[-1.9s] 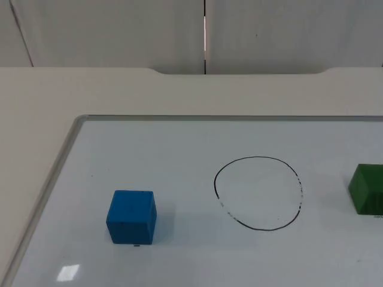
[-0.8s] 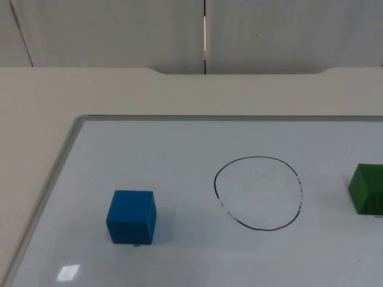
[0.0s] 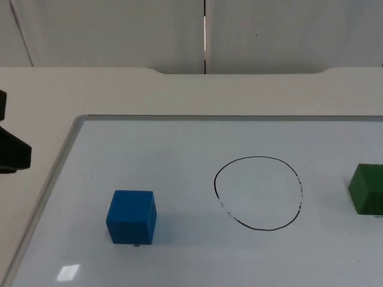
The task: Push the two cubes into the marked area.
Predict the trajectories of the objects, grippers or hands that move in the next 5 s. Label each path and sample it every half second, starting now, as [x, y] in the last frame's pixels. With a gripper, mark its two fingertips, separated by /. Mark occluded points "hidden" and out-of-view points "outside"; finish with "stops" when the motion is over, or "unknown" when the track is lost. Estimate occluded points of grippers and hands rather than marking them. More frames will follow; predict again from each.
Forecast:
blue cube: [132, 217] [132, 217] [132, 217] [132, 217] [132, 217] [132, 217] [140, 216] [142, 216] [160, 214] [173, 211] [185, 206]
robot's left gripper: [8, 159]/[20, 154] [42, 186]/[42, 186] [75, 217]/[75, 217] [71, 213]/[71, 213] [91, 228]/[91, 228] [101, 227]/[101, 227] [114, 231]/[114, 231] [115, 227]/[115, 227] [132, 229]/[132, 229] [152, 222]/[152, 222] [164, 227]/[164, 227]

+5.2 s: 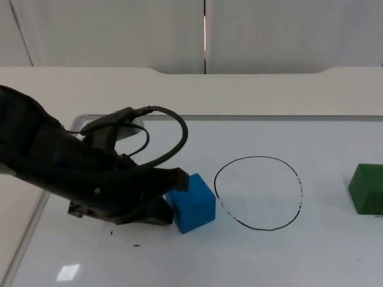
blue cube: [190, 203] [194, 201] [204, 198] [217, 196] [227, 194] [236, 193] [245, 188] stops
robot's left gripper: [169, 220]/[169, 220] [170, 213]/[170, 213] [177, 209]/[177, 209] [195, 200]/[195, 200] [204, 200]/[204, 200] [218, 205]/[218, 205] [230, 201]/[230, 201] [210, 194]/[210, 194] [152, 125]/[152, 125] [113, 90]/[113, 90] [50, 38]/[50, 38]

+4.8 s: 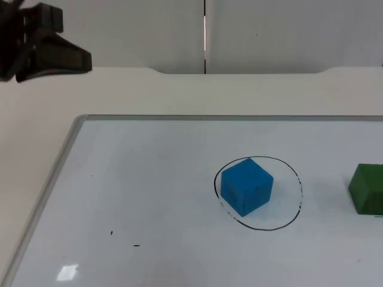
robot's left gripper: [84, 58]/[84, 58] outside outside outside outside outside outside outside stops

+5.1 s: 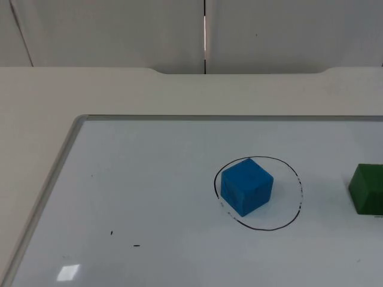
green cube: [372, 189] [372, 189] [372, 189] [372, 189] [369, 190] [355, 189] [347, 184] [343, 182] [334, 180] [321, 179] [310, 177]
robot's right gripper: outside outside outside outside outside outside outside outside [376, 184]/[376, 184] [370, 188]/[370, 188] [353, 178]/[354, 178]

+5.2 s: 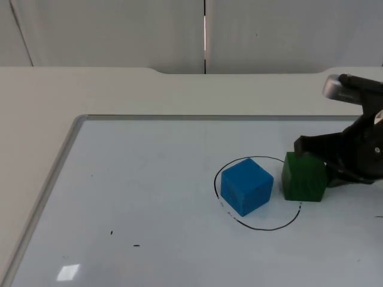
green cube: [305, 176] [300, 175] [296, 175] [292, 176] [288, 176] stops
robot's right gripper: [350, 174]/[350, 175] [342, 163]/[342, 163] [331, 165]/[331, 165] [327, 158]/[327, 158] [325, 156]/[326, 156] [321, 152]/[322, 152] [321, 142]/[322, 142] [369, 10]/[369, 10] outside outside outside

